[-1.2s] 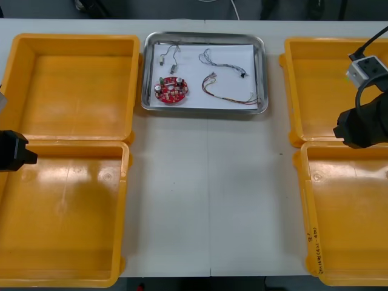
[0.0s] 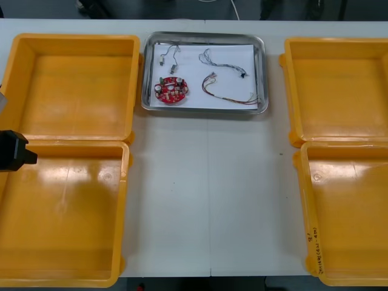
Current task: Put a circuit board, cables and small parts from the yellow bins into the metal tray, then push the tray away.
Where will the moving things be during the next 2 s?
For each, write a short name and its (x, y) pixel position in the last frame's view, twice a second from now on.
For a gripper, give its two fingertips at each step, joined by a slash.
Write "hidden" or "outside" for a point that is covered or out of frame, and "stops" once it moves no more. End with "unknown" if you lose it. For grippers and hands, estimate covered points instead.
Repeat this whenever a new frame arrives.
robot's right gripper: (387, 158)/outside outside outside outside outside

